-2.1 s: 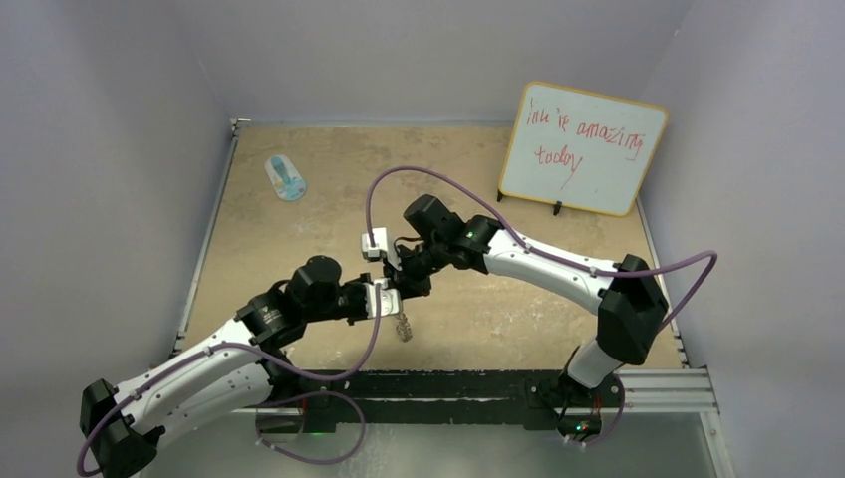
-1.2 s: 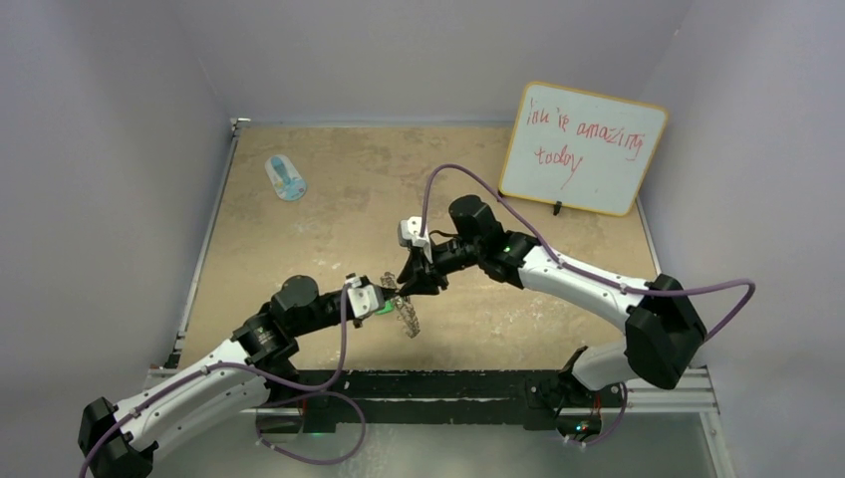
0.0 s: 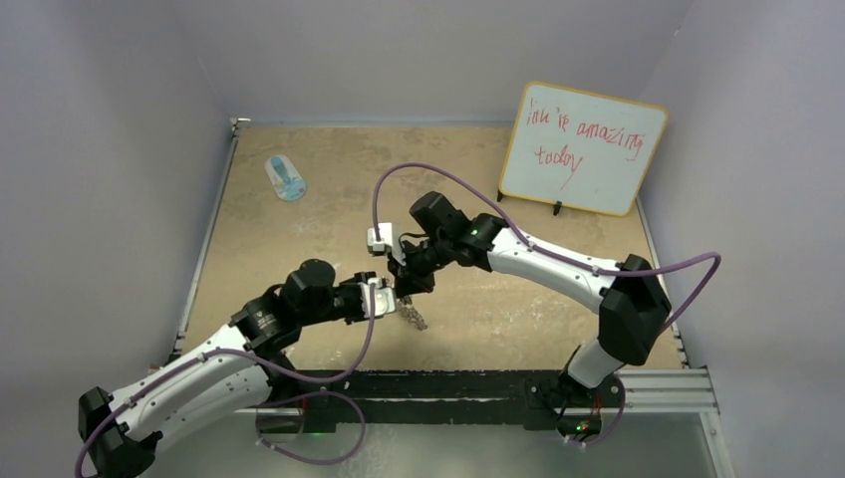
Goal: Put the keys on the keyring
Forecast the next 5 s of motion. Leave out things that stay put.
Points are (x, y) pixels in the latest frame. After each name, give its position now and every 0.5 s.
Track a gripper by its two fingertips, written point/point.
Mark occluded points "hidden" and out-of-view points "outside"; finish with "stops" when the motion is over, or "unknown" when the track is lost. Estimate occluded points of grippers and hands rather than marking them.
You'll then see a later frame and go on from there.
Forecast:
key with green tag: hidden hidden (407, 305) hidden hidden (392, 306) stops
robot's left gripper: (386, 287)/(389, 301) (390, 297)/(391, 300) (392, 296)/(393, 302) (394, 298)/(394, 300) (400, 296)/(400, 298) (402, 294)/(403, 296) stops
robot's right gripper: (394, 295)/(394, 295) (392, 300)/(392, 300) (392, 301)/(392, 301) (393, 301)/(393, 300) (405, 280)/(406, 265) (403, 285)/(404, 273) (407, 288)/(407, 274) (407, 296)/(407, 292) (408, 293)/(408, 293) (413, 298)/(413, 298) (418, 294)/(426, 267)

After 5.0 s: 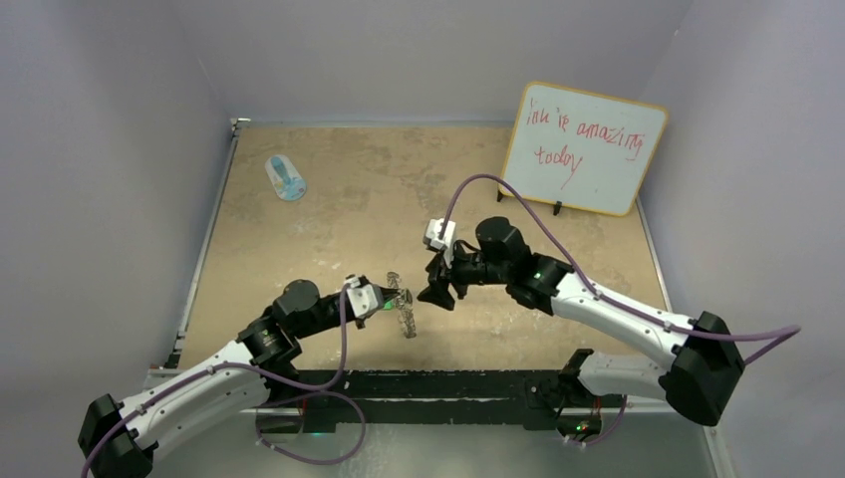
metal ring disc with keyrings: (401, 305) (411, 292) (414, 253) stops
key with green tag: (389, 304) (389, 296) (387, 283) stops
robot's left gripper: (399, 290)/(400, 292) (408, 267)/(408, 268) (395, 210)/(417, 226) (336, 206)/(373, 217) (289, 242)/(329, 243) (281, 243)/(319, 245) (284, 228)/(321, 230) stops
robot's right gripper: (418, 295)/(425, 269) (428, 275)/(450, 245) (449, 259)/(476, 237) (510, 231)/(542, 229) (543, 234)/(582, 236) (554, 224)/(593, 230) (557, 223)/(597, 229) (554, 218)/(594, 222) (553, 214)/(593, 217) (538, 242)/(576, 241) (540, 209)/(578, 210)

